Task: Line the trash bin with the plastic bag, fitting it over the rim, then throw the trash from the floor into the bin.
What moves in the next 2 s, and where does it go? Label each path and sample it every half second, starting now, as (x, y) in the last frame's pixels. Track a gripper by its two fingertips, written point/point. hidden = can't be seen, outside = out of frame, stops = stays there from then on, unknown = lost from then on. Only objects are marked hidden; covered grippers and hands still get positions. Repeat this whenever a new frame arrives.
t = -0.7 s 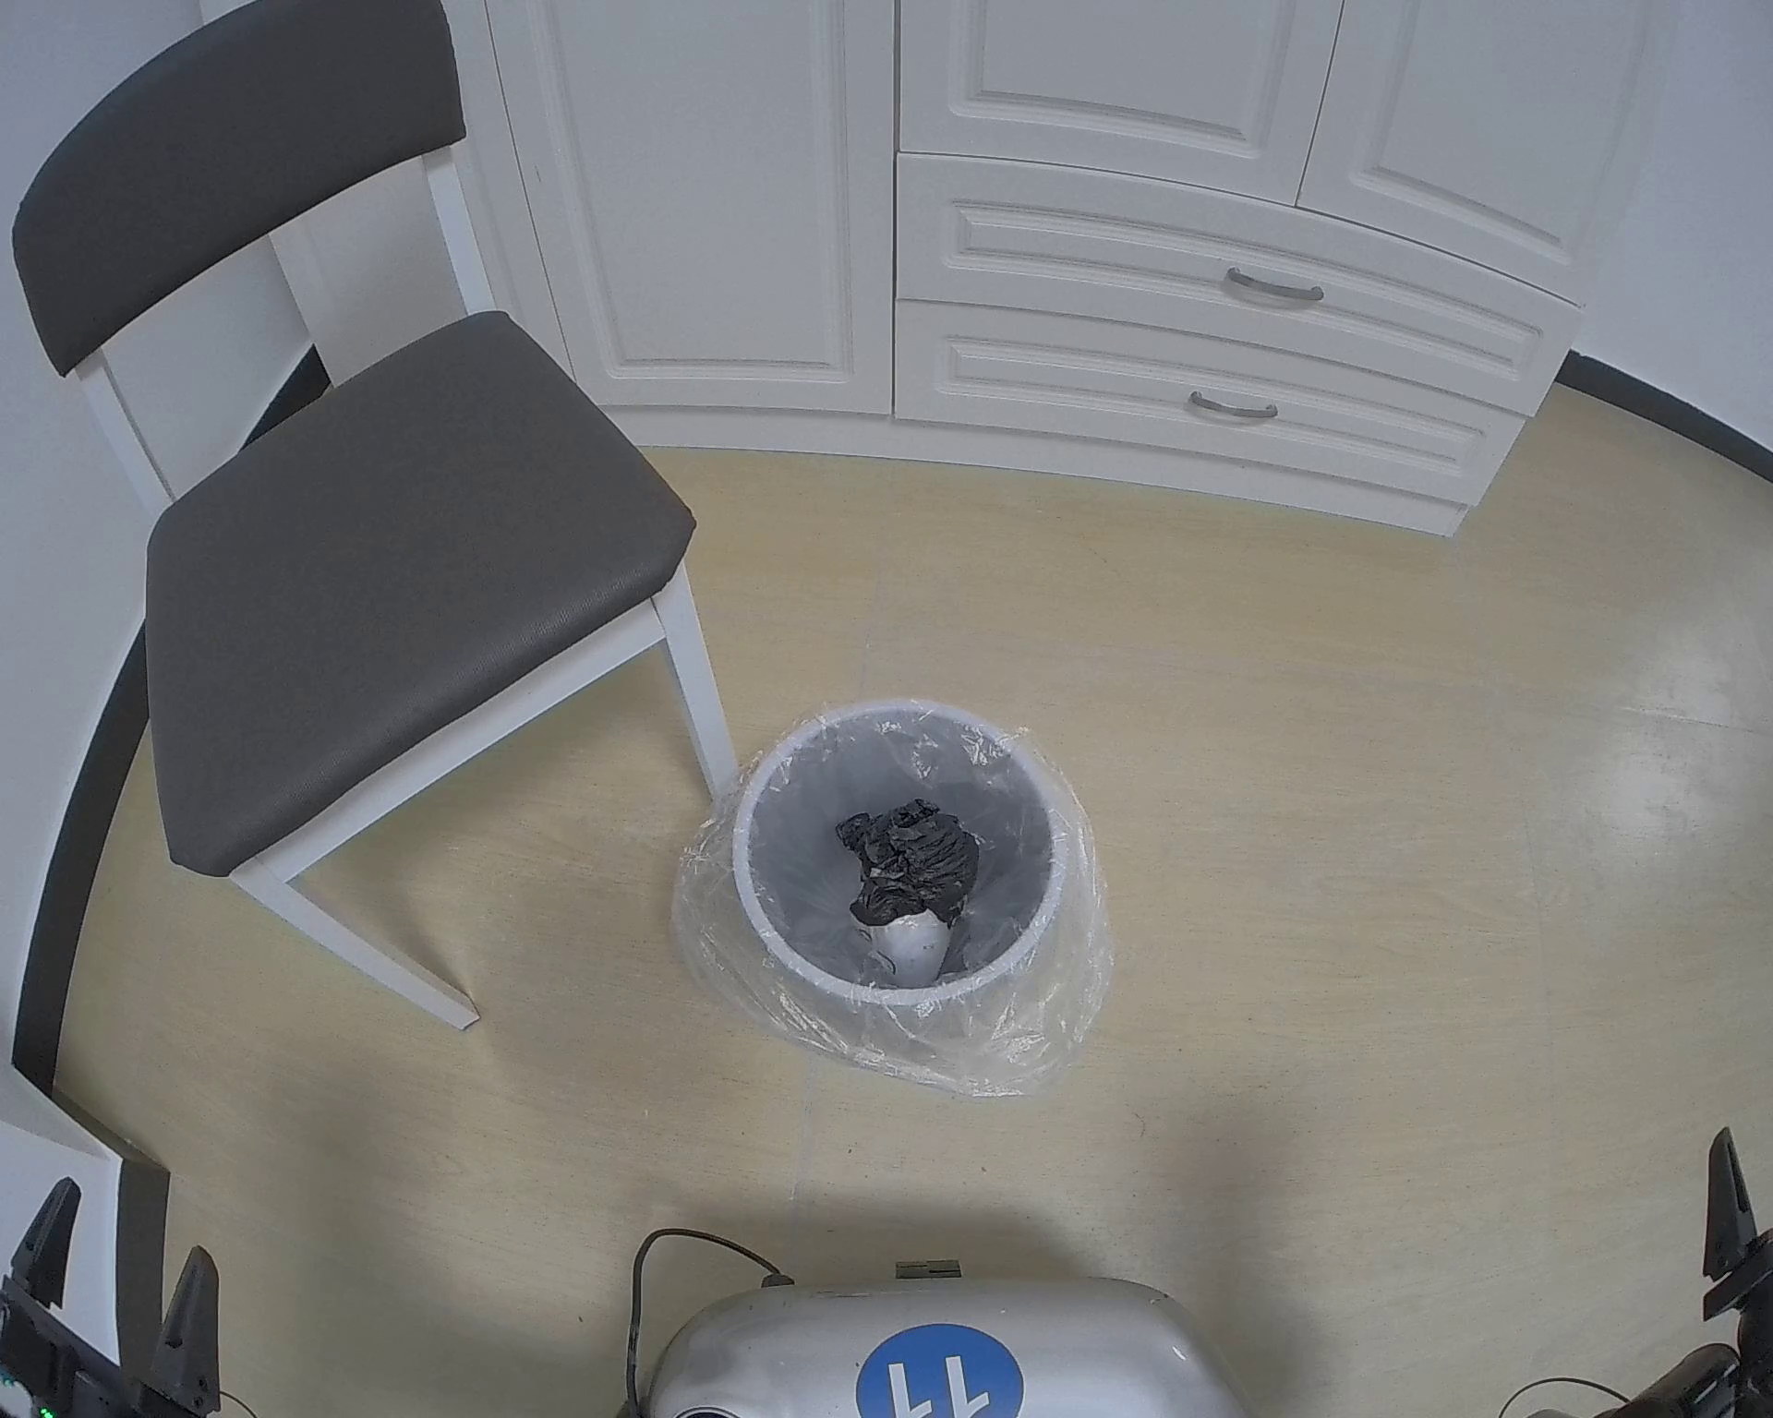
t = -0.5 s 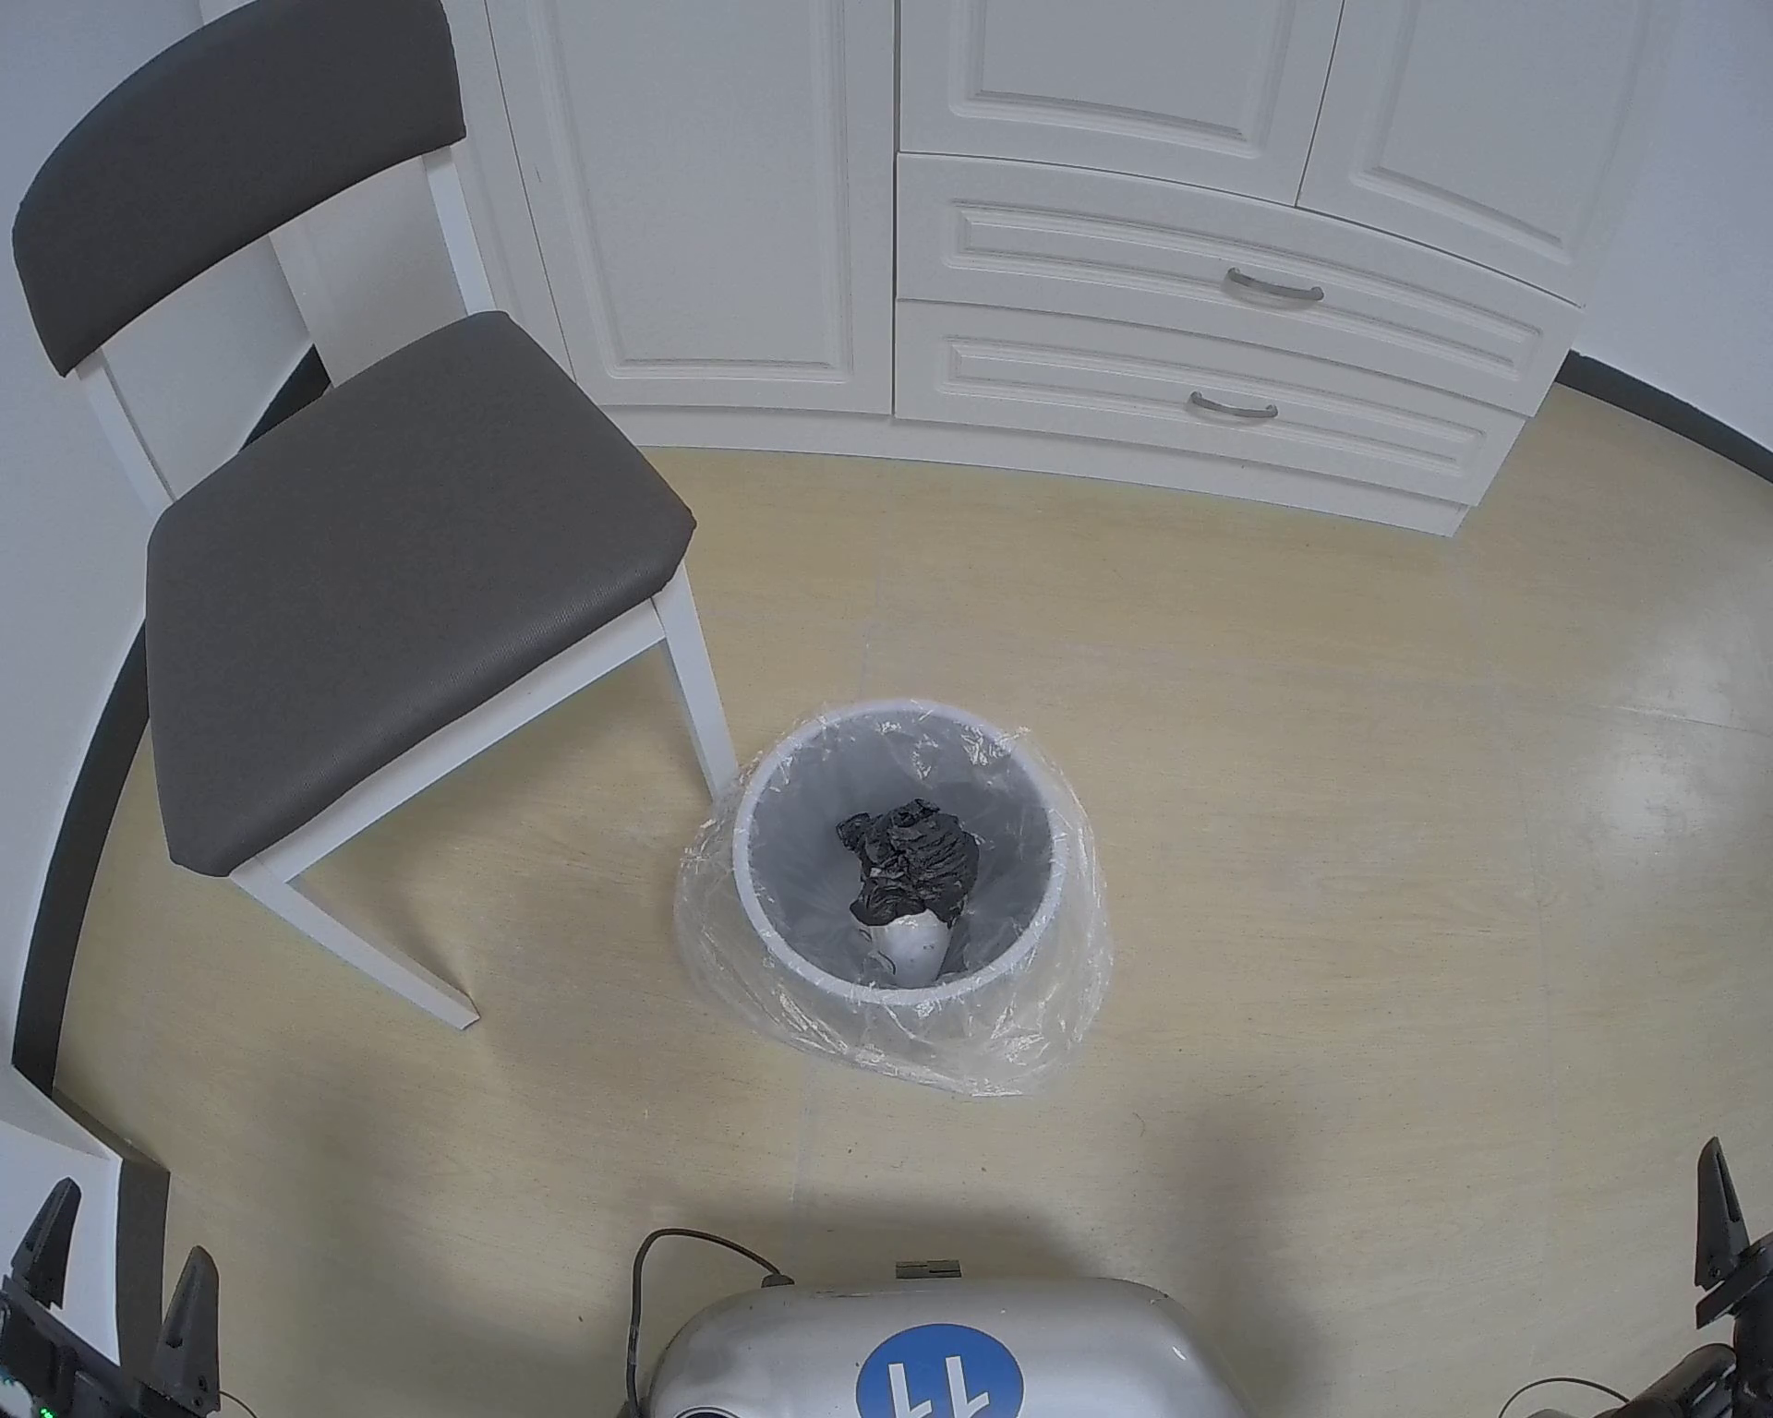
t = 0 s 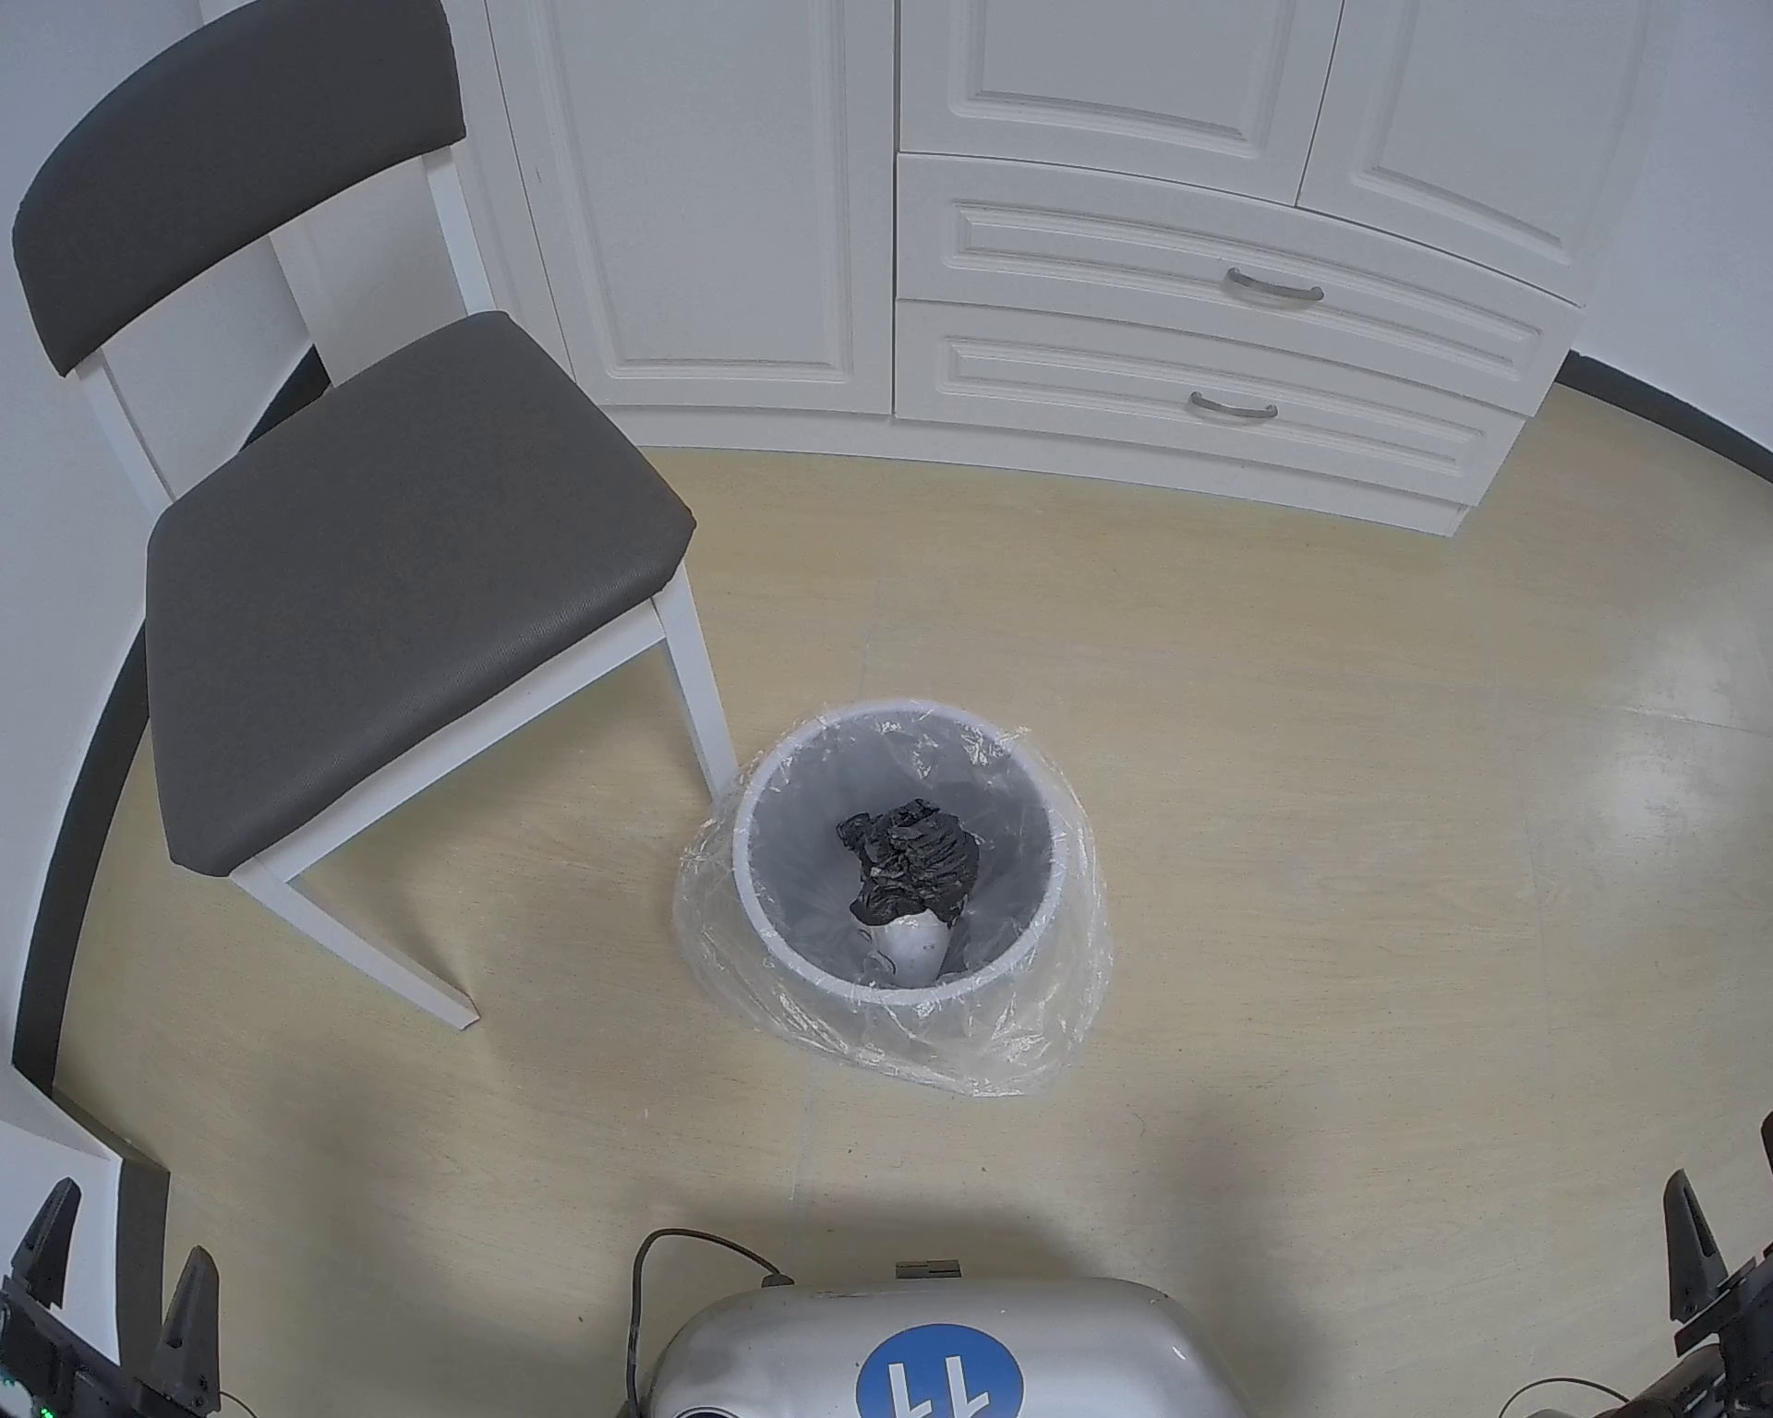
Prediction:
robot's right gripper: (1679, 1177)/(1768, 1121) (1675, 1181)/(1767, 1120) (1687, 1169)/outside (1649, 1208)/(1745, 1143) (1650, 1207)/(1744, 1144)

